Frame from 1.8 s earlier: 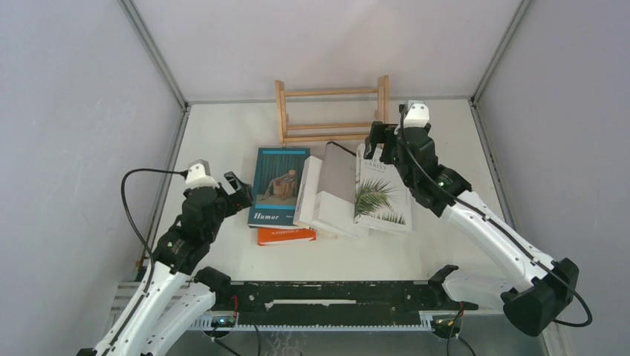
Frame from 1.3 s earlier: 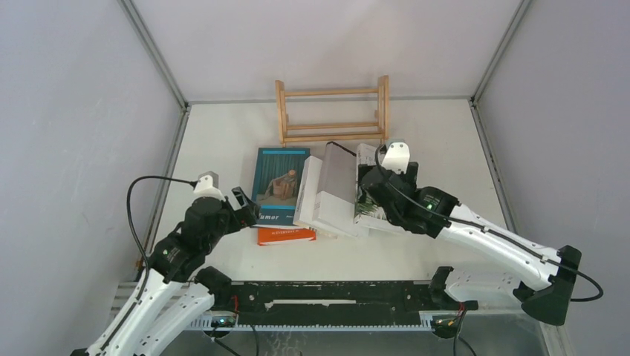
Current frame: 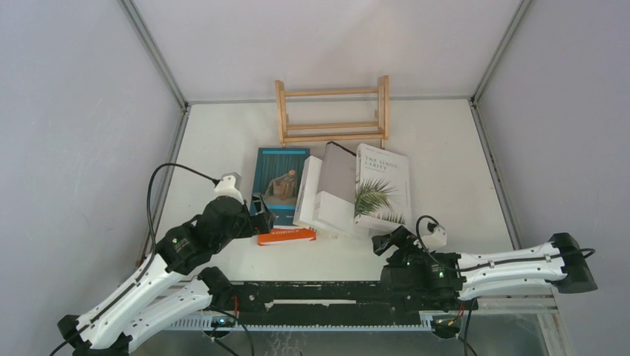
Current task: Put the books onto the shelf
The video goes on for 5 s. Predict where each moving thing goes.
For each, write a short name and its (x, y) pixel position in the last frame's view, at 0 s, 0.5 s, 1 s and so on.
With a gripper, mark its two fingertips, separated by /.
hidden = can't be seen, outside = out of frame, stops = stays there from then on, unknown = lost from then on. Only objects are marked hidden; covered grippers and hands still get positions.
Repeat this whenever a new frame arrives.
white book with palm leaves: (383, 189) (383, 189) (383, 189) (383, 189) (383, 188) (386, 186) (394, 190) (399, 196) (402, 201) (409, 209) (410, 210)
robot's left gripper: (247, 219)/(274, 216) (245, 216)/(273, 212) (245, 216)/(273, 213) (246, 213)/(275, 211) (252, 210)/(281, 210) (252, 208)/(280, 208) (250, 207)/(278, 206) (251, 206)/(279, 206) (265, 204)/(292, 205) (273, 198)/(299, 199) (281, 198)/(307, 201)
robot's right gripper: (376, 237)/(395, 250) (370, 237)/(386, 252) (369, 226)/(378, 243) (376, 219)/(381, 237) (380, 210)/(379, 228) (376, 211)/(375, 222) (378, 217)/(378, 225) (377, 222)/(379, 227) (374, 223)/(375, 226) (371, 222)/(380, 235) (403, 212)/(417, 229)

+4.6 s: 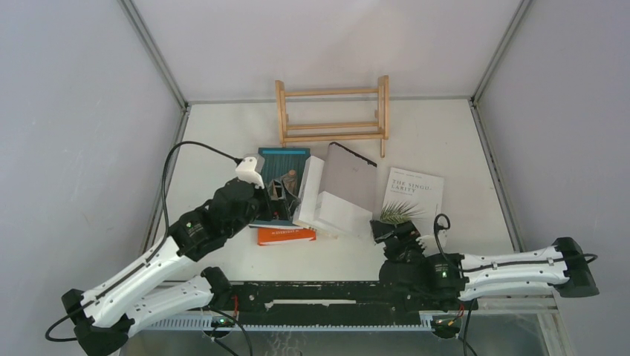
robot's left gripper: (272, 197)/(298, 199) (291, 195)/(317, 198) (325, 182)/(351, 186) (357, 174)/(382, 180) (365, 190)/(389, 195) (377, 191)/(400, 196) (380, 196)/(403, 200) (384, 197)/(406, 201) stops
robot's right gripper: (374, 221)/(386, 235) (422, 208)/(432, 228) (448, 190)/(449, 214) (446, 189)/(447, 213) (444, 189)/(445, 213) (444, 189)/(445, 212) (442, 189)/(445, 212) (443, 183)/(448, 207) (437, 191)/(444, 214) (432, 192)/(439, 213) (430, 189)/(437, 210)

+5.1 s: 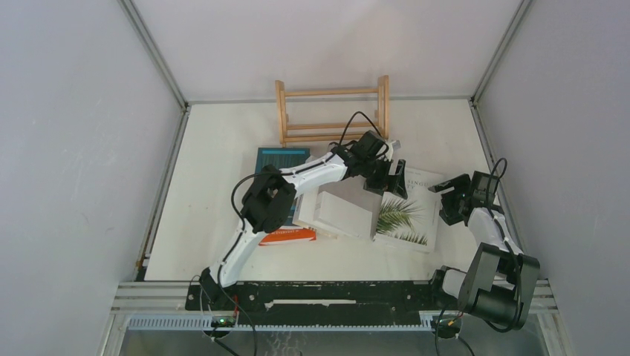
white book with palm leaves: (408, 208) (408, 205) (408, 203) (402, 204) (392, 205) (380, 205) (374, 204) stops
robot's left gripper: (387, 195)/(407, 198) (389, 190)/(409, 193) (393, 184)/(413, 187) (389, 182)/(410, 187) (364, 201)/(385, 206) (355, 200)/(377, 206) (346, 196)/(370, 201) (331, 222)/(356, 226) (335, 231)/(359, 228) (344, 237)/(368, 232) (339, 240)/(364, 234)
robot's right gripper: (430, 189)/(437, 209) (429, 188)/(436, 209) (427, 189)/(435, 210) (416, 186)/(425, 206) (397, 187)/(408, 205) (386, 186)/(397, 205) stops

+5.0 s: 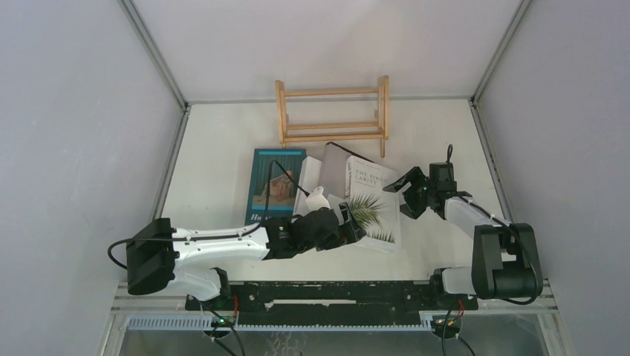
robot's left gripper: (340, 238)/(364, 232) (347, 241)/(371, 233) (348, 241)/(372, 232) (351, 239)/(374, 231) (355, 239)/(376, 234) (356, 238)/(378, 234) (357, 235)/(379, 233) (360, 235)/(375, 234) (362, 228)/(376, 229) (361, 227)/(378, 230) (367, 225)/(388, 230)

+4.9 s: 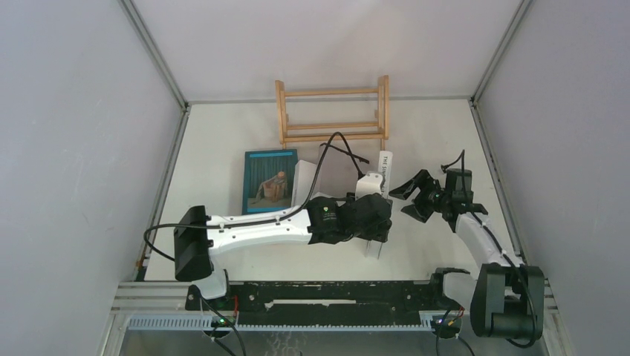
white book with palm leaves: (379, 206) (380, 206) (379, 206) (379, 205) (379, 205) (378, 204) (377, 193) (376, 161) (375, 130) (371, 99) (366, 78)
robot's left gripper: (366, 224)/(387, 229) (367, 225)/(389, 231) (366, 218)/(390, 225) (337, 210)/(364, 216) (311, 207)/(337, 212) (298, 207)/(323, 211) (292, 202)/(318, 205) (287, 202)/(313, 203) (276, 198)/(303, 197) (267, 186)/(293, 183) (265, 184)/(291, 180)
robot's right gripper: (389, 193)/(401, 208) (399, 181)/(412, 196) (392, 169)/(409, 183) (371, 170)/(395, 180) (370, 180)/(395, 188) (370, 189)/(389, 193) (377, 190)/(387, 192) (385, 183)/(396, 184) (369, 131)/(380, 130) (362, 77)/(373, 76) (360, 65)/(370, 64)

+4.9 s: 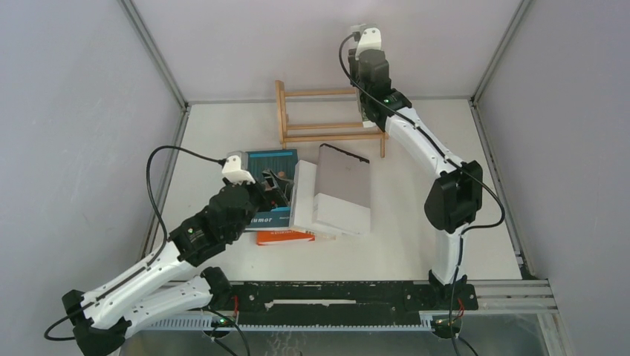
white book with palm leaves: (365, 77) (367, 83) (369, 87) (371, 89) (373, 89) stops
robot's left gripper: (265, 184)/(291, 180) (267, 180)/(292, 175) (267, 177)/(292, 172) (270, 177)/(294, 171) (271, 179)/(295, 173) (270, 179)/(295, 173) (264, 181)/(288, 175) (262, 186)/(285, 181) (277, 196)/(299, 193) (289, 201)/(311, 199) (303, 194)/(325, 191)
robot's right gripper: (359, 65)/(369, 63) (363, 72)/(372, 71) (364, 76)/(373, 75) (369, 80)/(378, 79) (369, 80)/(385, 79) (368, 80)/(387, 79) (380, 66)/(401, 67) (365, 96)/(389, 95) (331, 173)/(353, 169) (360, 191)/(374, 193) (365, 189)/(373, 192)

